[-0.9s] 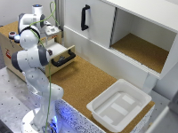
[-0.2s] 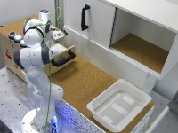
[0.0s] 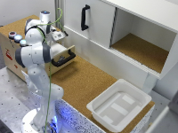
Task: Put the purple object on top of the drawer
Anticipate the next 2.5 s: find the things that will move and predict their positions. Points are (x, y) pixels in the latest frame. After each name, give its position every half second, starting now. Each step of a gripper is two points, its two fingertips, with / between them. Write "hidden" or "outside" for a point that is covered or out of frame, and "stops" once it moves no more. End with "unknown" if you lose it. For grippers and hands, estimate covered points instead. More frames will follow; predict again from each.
gripper: (51, 44)/(43, 47) (53, 45)/(45, 48) (56, 46)/(48, 49) (56, 47)/(48, 50) (55, 48)/(50, 49) (54, 46)/(51, 47)

